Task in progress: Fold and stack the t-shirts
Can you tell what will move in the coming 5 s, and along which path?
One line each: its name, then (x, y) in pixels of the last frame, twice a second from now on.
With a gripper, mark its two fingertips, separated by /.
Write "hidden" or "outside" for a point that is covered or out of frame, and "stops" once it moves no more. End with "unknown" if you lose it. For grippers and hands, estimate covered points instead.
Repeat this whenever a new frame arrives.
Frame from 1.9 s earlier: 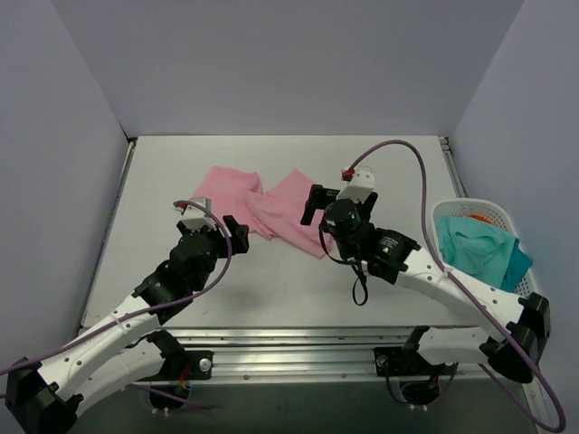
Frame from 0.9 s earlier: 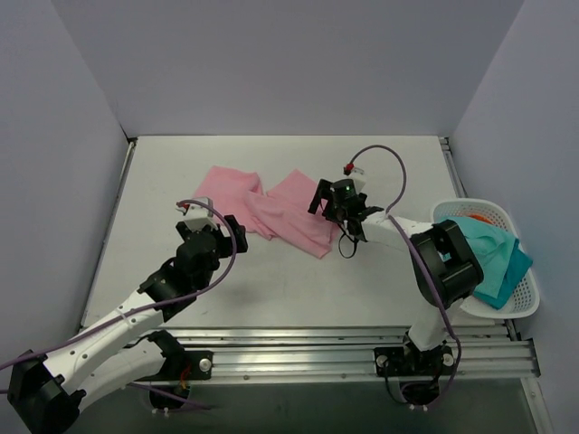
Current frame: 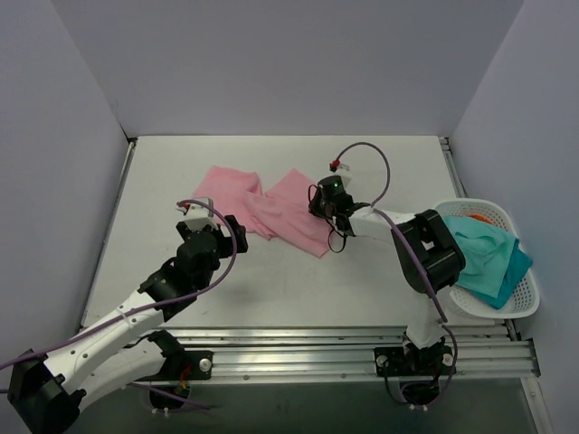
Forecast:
pink t-shirt: (270, 208) (266, 208) (265, 218) (264, 229) (264, 231) (264, 231) (264, 231) (264, 231) (264, 231) (266, 233) (270, 233)
robot's left gripper: (213, 230)/(243, 227) (211, 229)/(242, 225) (200, 230)/(230, 224) (193, 233)/(223, 225) (193, 233)/(224, 225) (193, 233)/(223, 225) (193, 233)/(223, 225) (194, 234)/(224, 226) (194, 234)/(225, 226) (200, 231)/(230, 223) (214, 180)/(242, 172)
robot's right gripper: (309, 205)/(313, 206) (297, 210)/(299, 210) (277, 281)/(309, 275) (271, 262)/(305, 257) (277, 255)/(309, 252) (250, 261)/(283, 256) (250, 262)/(282, 257) (248, 274)/(275, 268) (259, 273)/(261, 272) (274, 264)/(276, 264) (292, 266)/(294, 265)

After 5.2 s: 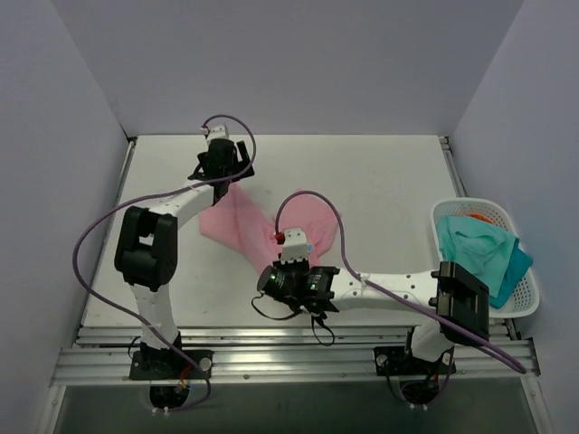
robot's left gripper: (223, 175)/(249, 168) (233, 188)/(253, 183) (245, 192)/(245, 192) (227, 156)/(227, 156) (188, 228)/(208, 220) (194, 257)/(220, 243) (243, 236)/(269, 231) (242, 231)/(270, 227) (237, 240)/(265, 237) (240, 242)/(264, 240) (243, 243)/(261, 241)
robot's right gripper: (288, 274)/(290, 274) (288, 281)/(290, 281) (290, 279)/(292, 279) (321, 231)/(323, 231) (347, 229)/(350, 229) (343, 250)/(345, 251) (343, 252)/(345, 253) stops

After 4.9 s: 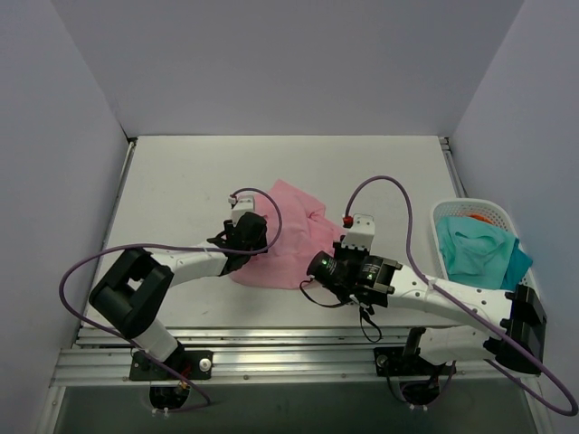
pink t-shirt: (279, 238) (280, 238) (279, 239) (283, 235) (274, 243) (260, 236) (266, 237) (278, 251) (280, 256) (274, 250) (270, 246)
robot's left gripper: (242, 242)/(261, 241) (247, 243)/(255, 243) (245, 244)/(245, 244) (210, 197)/(210, 197) (128, 188)/(128, 188) (99, 171)/(99, 171) (88, 170)/(88, 170) (68, 200)/(68, 200) (136, 175)/(136, 175) (183, 178)/(183, 178) (180, 158)/(203, 148)
robot's right gripper: (345, 255)/(347, 256) (342, 256)/(344, 256) (341, 256)/(343, 256) (336, 228)/(338, 228) (389, 184)/(391, 184) (373, 163)/(376, 163) (381, 171)/(383, 169) (436, 204)/(435, 200) (348, 132)/(350, 132) (333, 170)/(362, 175) (336, 139)/(366, 145)

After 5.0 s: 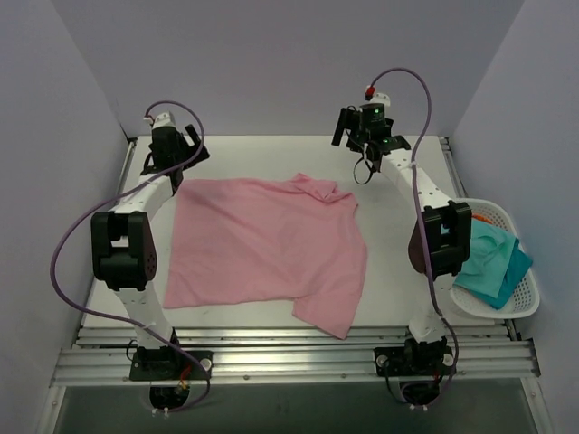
robot's left gripper: (181, 159)/(204, 148) (160, 159)/(186, 146) (166, 166)/(191, 154) (167, 168)/(192, 156) (168, 170)/(193, 159) (168, 170)/(193, 159) (170, 172)/(195, 161) (172, 173)/(197, 162) stops
robot's right gripper: (336, 138)/(366, 144) (324, 168)/(350, 176) (318, 175)/(344, 183) (315, 182)/(335, 188) (321, 187)/(325, 188) (316, 172)/(318, 172) (318, 160)/(326, 161) (318, 176)/(332, 178) (319, 174)/(328, 175) (322, 175)/(324, 176) (319, 153)/(321, 154)

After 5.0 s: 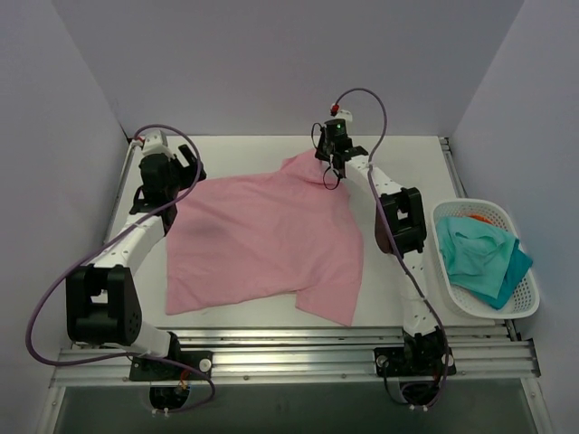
pink t-shirt: (269, 238) (270, 237) (271, 237) (271, 237) (271, 236) (275, 235) (291, 223) stops
robot's left gripper: (175, 173)/(201, 163) (178, 175)/(204, 166) (179, 174)/(205, 166) (185, 178)/(210, 167) (210, 189)/(212, 188) (200, 186)/(202, 185) (198, 190)/(201, 188) (183, 187)/(206, 174) (170, 192)/(196, 176) (200, 275)/(224, 263) (202, 305)/(223, 290)
robot's right gripper: (319, 151)/(320, 151) (320, 150)/(328, 152) (321, 132)/(347, 140) (350, 137)/(366, 146) (323, 164)/(324, 164) (329, 172)/(330, 172) (360, 163)/(361, 164) (320, 152)/(340, 161) (349, 126)/(378, 140) (370, 248)/(398, 269) (370, 255)/(396, 278)

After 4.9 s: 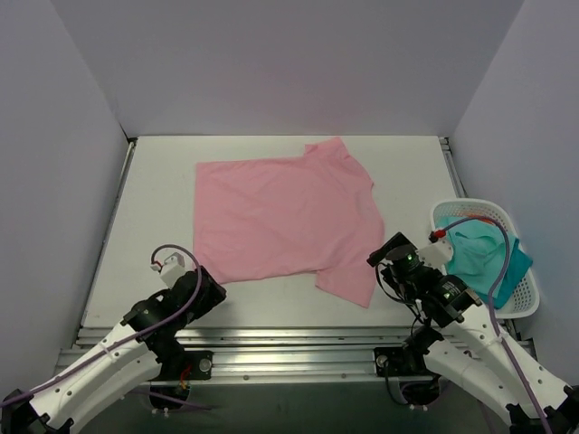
robot's left gripper: (202, 305)/(223, 290) (205, 297)/(228, 280) (208, 295)/(228, 277) (204, 297)/(223, 276) (201, 290)/(217, 271) (210, 281)/(216, 274) (214, 274)/(214, 274) (213, 271)/(213, 271) (213, 266)/(213, 266) stops
robot's right gripper: (371, 255)/(397, 279) (351, 251)/(379, 269) (354, 248)/(383, 265) (351, 246)/(381, 264) (352, 246)/(382, 263) (353, 246)/(382, 263) (354, 248)/(383, 265) (357, 277)/(386, 294) (352, 290)/(379, 307) (353, 289)/(360, 294) (362, 294)/(363, 295)

